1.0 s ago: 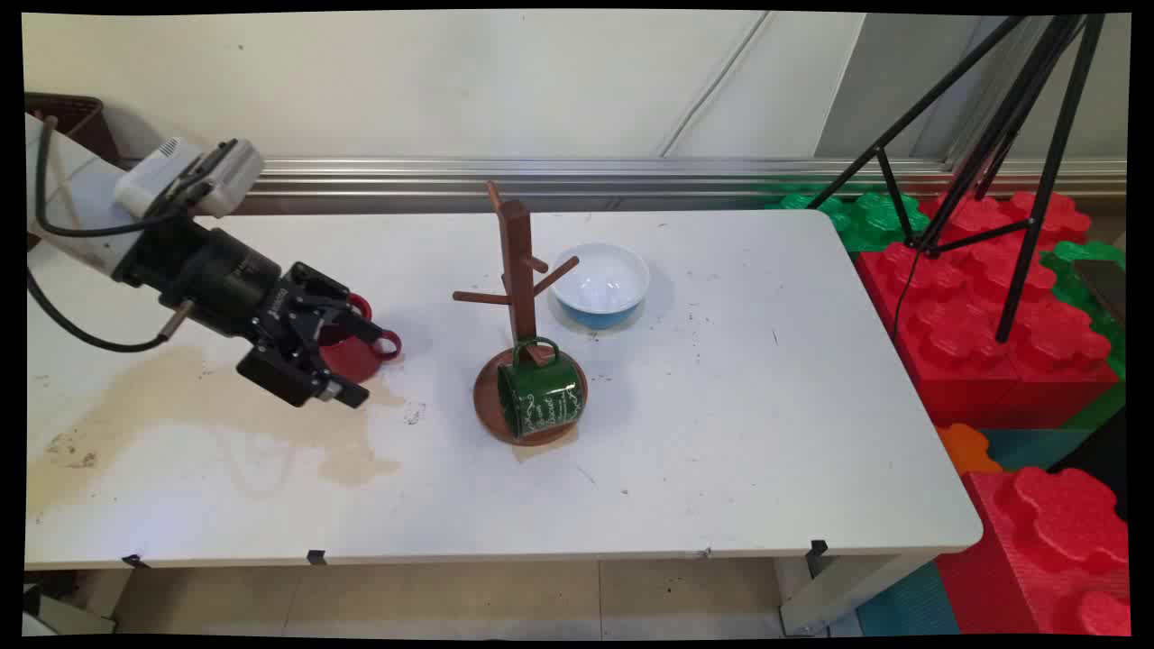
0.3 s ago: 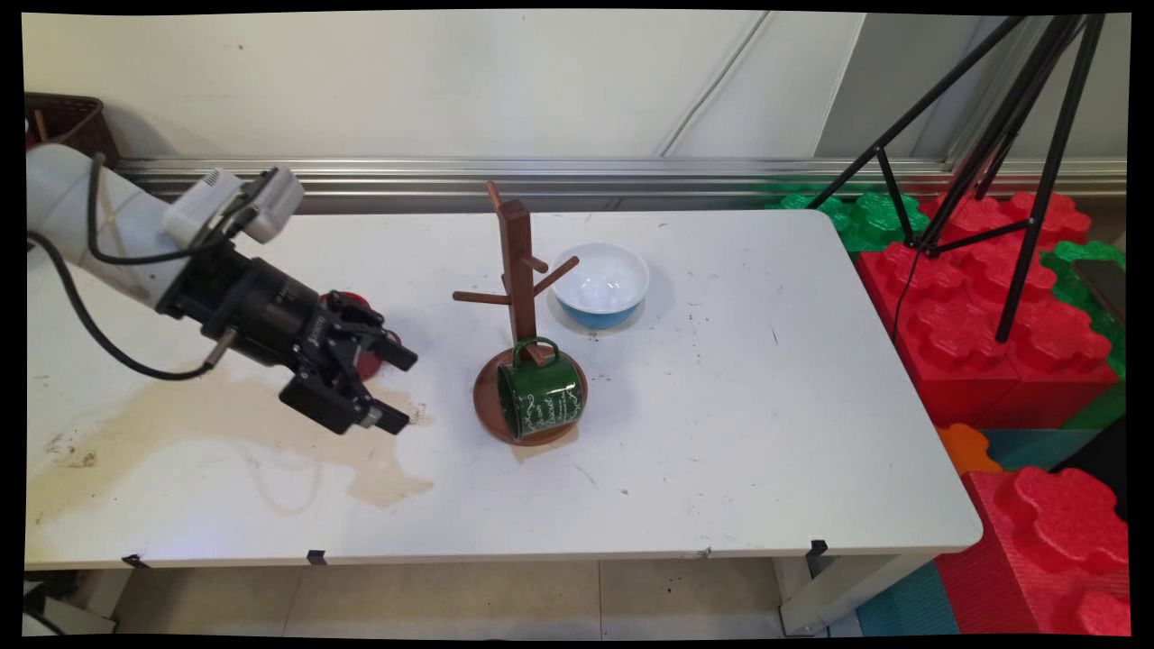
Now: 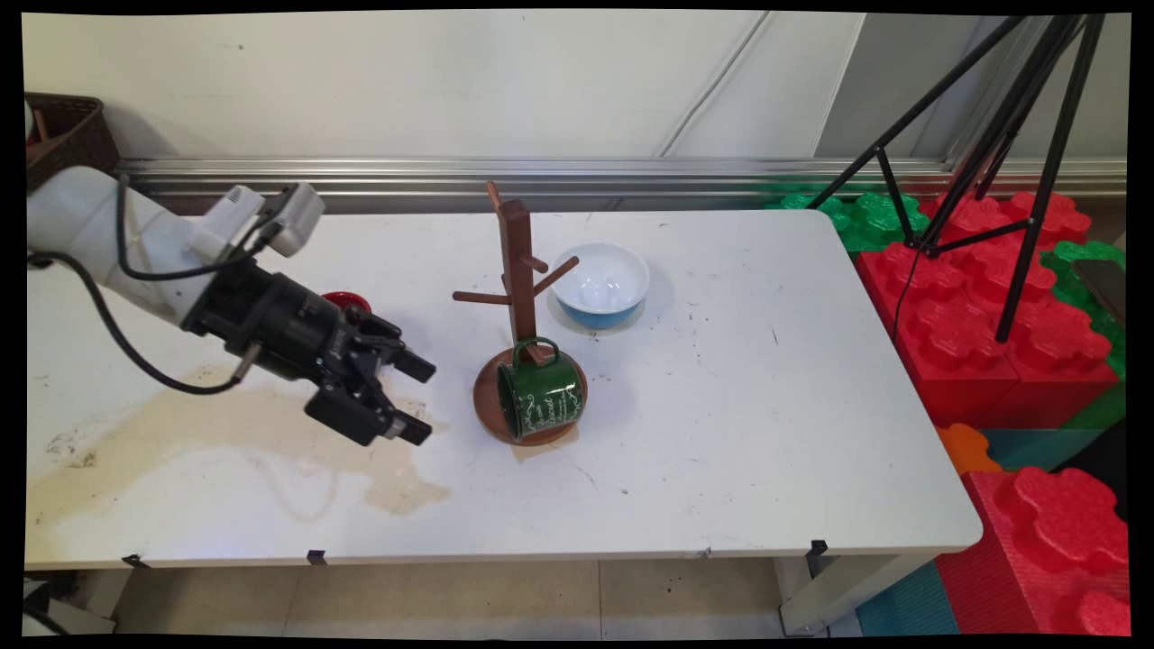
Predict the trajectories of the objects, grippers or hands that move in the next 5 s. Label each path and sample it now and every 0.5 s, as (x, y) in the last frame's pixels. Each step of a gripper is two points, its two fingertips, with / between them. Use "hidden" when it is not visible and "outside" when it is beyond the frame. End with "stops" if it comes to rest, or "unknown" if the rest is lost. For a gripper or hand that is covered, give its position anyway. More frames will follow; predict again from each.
robot gripper: (431, 373)/(426, 436) (455, 384)/(455, 447) (477, 389)/(482, 452) (494, 392)/(504, 453) (504, 392)/(516, 454) (513, 393)/(528, 454) (517, 392)/(535, 454) (524, 397)/(540, 450) (531, 406)/(543, 443) (537, 413)/(546, 437) (537, 415)/(543, 434)

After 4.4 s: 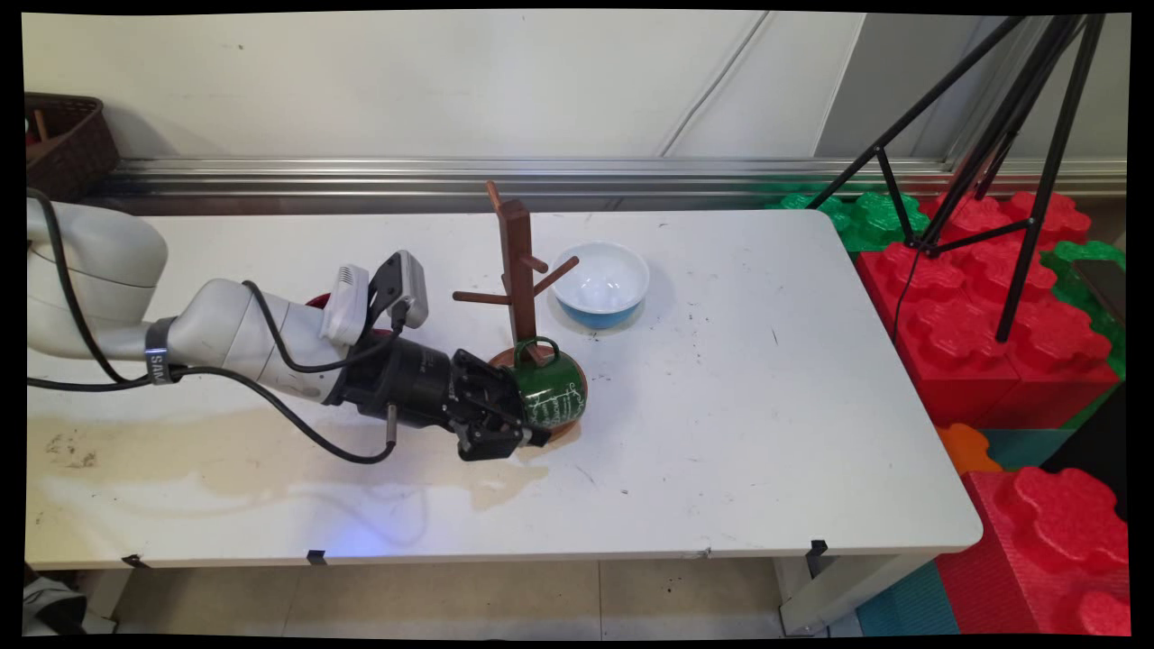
green mug: (550, 389) (554, 389) (558, 389) (561, 394) (561, 409) (557, 442) (526, 447) (493, 443) (454, 429) (420, 417) (390, 399)
robot gripper: (537, 413)/(546, 438) (537, 415)/(544, 435) (536, 417)/(541, 431) (533, 421)/(536, 432) (527, 429)/(526, 439) (519, 436)/(515, 445) (488, 433)/(483, 442) (457, 425)/(452, 434) (420, 413)/(414, 422) (388, 399)/(383, 408) (359, 383)/(354, 392)

